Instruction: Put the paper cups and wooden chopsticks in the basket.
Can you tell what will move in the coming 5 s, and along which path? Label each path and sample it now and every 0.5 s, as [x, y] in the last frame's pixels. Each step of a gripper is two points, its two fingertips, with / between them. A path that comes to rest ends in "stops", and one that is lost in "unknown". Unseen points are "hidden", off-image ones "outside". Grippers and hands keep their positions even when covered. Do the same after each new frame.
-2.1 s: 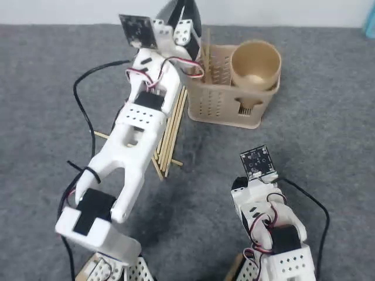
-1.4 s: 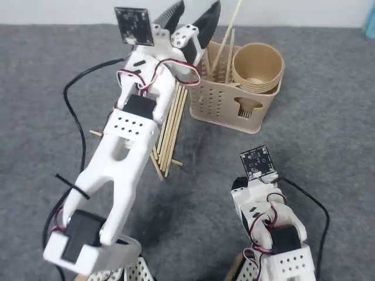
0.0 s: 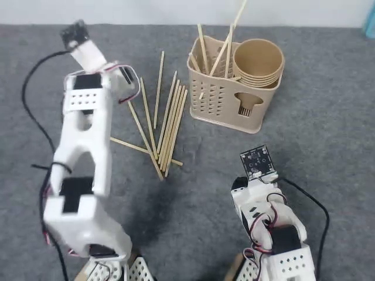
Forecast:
wooden chopstick: [145, 139] [145, 139] [140, 147] [135, 155] [130, 163] [120, 164] [88, 101] [112, 70] [154, 25] [193, 22] [209, 40]
left gripper: [112, 90]/[127, 83] [122, 114]/[135, 108] [118, 117]/[128, 113] [114, 121]/[121, 118] [110, 124]/[114, 122] [97, 116]/[101, 113] [66, 77]/[71, 74] [79, 45]/[88, 42] [121, 13]/[131, 12] [174, 0]/[181, 0] [202, 0]/[207, 0]

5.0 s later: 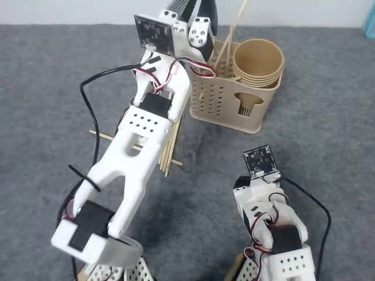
wooden chopstick: [209, 40] [206, 71] stops
wooden chopstick: hidden hidden [149, 118] [149, 118] [149, 118] [149, 118] [149, 118] [144, 118] [139, 104] [128, 106] [115, 114]
left gripper: [202, 0]/[207, 0] [196, 0]/[220, 0] [122, 0]/[142, 0] [109, 47]/[122, 45] [128, 86]/[142, 81] [132, 89]/[144, 86] [137, 92]/[146, 90] [138, 92]/[141, 91] [131, 74]/[135, 73] [120, 71]/[123, 70] [106, 76]/[110, 74]

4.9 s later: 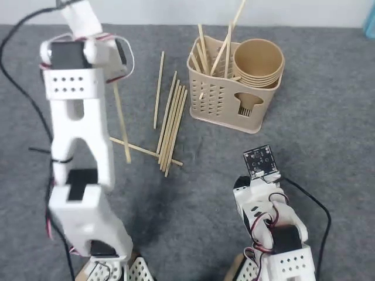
wooden chopstick: [119, 107] [106, 128] [101, 102] [117, 52] [180, 30] [213, 29] [218, 37] [215, 54] [209, 75] stops
left gripper: [110, 69]/[114, 68] [93, 89]/[97, 87] [84, 73]/[90, 70] [94, 33]/[104, 31] [162, 8]/[173, 7] [208, 2]/[216, 3] [219, 7]/[224, 8] [216, 10]/[234, 15] [183, 5]/[218, 12] [126, 19]/[155, 15] [119, 55]/[137, 49]

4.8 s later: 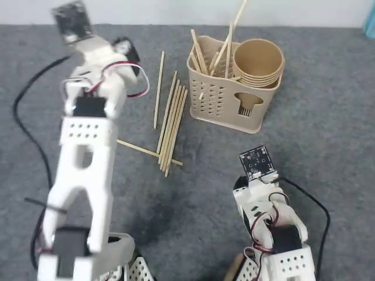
wooden chopstick: [159, 90] [159, 90] [159, 90] [159, 90] hidden hidden hidden hidden [121, 154] stops
left gripper: [107, 46]/[127, 39] [136, 69]/[153, 64] [150, 77]/[165, 75] [156, 80]/[165, 80] [137, 82]/[143, 82] [118, 87]/[122, 87] [118, 109]/[122, 108] [117, 130]/[122, 130] [117, 144]/[125, 143] [115, 144]/[133, 143] [113, 139]/[137, 139]

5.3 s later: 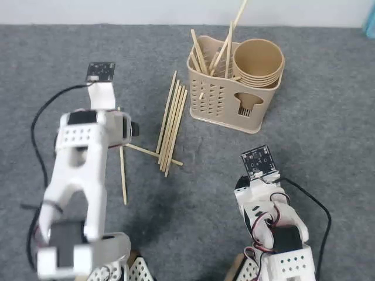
wooden chopstick: [122, 156] [122, 155] [121, 154] [113, 149] [117, 149] [109, 94] [118, 62] [143, 37] [204, 19] [218, 70] [220, 80]
left gripper: [114, 129]/[138, 129] [117, 123]/[133, 123] [118, 117]/[128, 117] [114, 107]/[118, 107] [119, 103]/[123, 103] [101, 49]/[107, 46] [93, 27]/[102, 24] [107, 15]/[118, 13] [180, 0]/[188, 0] [195, 0]/[218, 0] [125, 8]/[159, 5]

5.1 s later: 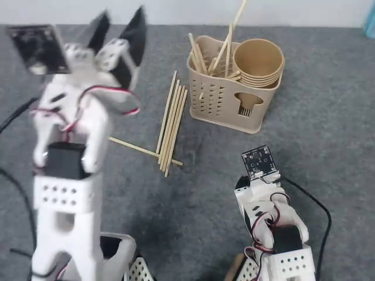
wooden chopstick: [136, 148] [136, 148] [136, 148] [136, 148] [136, 148] [124, 159] [112, 139] [86, 114] [119, 78] [169, 22] [207, 13]
left gripper: [107, 11]/[142, 6] [76, 112]/[93, 104] [86, 134]/[99, 122] [92, 141]/[103, 129] [95, 136]/[99, 131] [88, 138]/[91, 134] [71, 115]/[74, 111] [45, 91]/[51, 86] [79, 54]/[88, 49] [132, 0]/[144, 0] [184, 0]/[190, 0]

